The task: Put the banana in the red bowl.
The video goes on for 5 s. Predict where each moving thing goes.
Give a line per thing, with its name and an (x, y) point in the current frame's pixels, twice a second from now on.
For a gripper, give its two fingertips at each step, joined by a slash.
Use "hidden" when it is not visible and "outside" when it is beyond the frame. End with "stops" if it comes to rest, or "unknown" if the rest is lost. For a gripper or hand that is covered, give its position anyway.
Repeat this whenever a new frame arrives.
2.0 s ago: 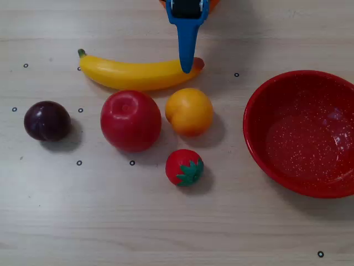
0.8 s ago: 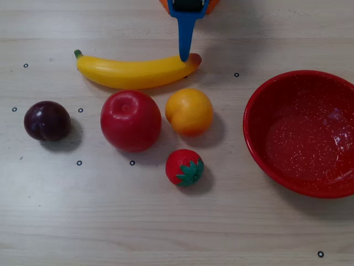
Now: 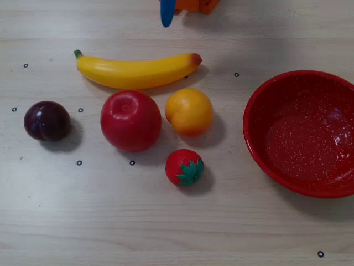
blue robot gripper: (166, 26)/(167, 24) (156, 41)/(156, 38) (145, 55)/(146, 52) (137, 70)/(138, 57) (132, 81)/(134, 58) (129, 90)/(131, 59) (129, 94)/(131, 61) (128, 98)/(130, 63) (129, 99)/(130, 65) (129, 98)/(130, 65) (130, 94)/(129, 64)

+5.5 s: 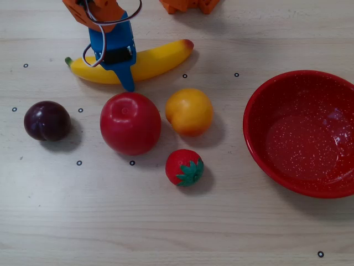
yellow banana: (132, 65) (135, 51) (134, 41) (157, 51) (223, 59) (282, 87) (307, 109) (313, 116) (315, 119) stops
blue robot gripper: (131, 90)/(128, 63) (132, 77)/(130, 50) (128, 70)/(127, 41) (159, 80)/(153, 50) (247, 86)/(225, 57) (322, 103)/(283, 75) (343, 113)/(310, 94) (336, 113)/(320, 107) (278, 93)/(273, 92) (215, 72)/(212, 71) (192, 70)/(191, 68)

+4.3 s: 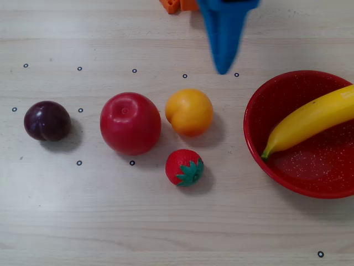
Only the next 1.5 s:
blue robot gripper: (224, 73)/(221, 73) (201, 71)/(200, 69) (189, 72)/(189, 70) (185, 75)/(185, 73)

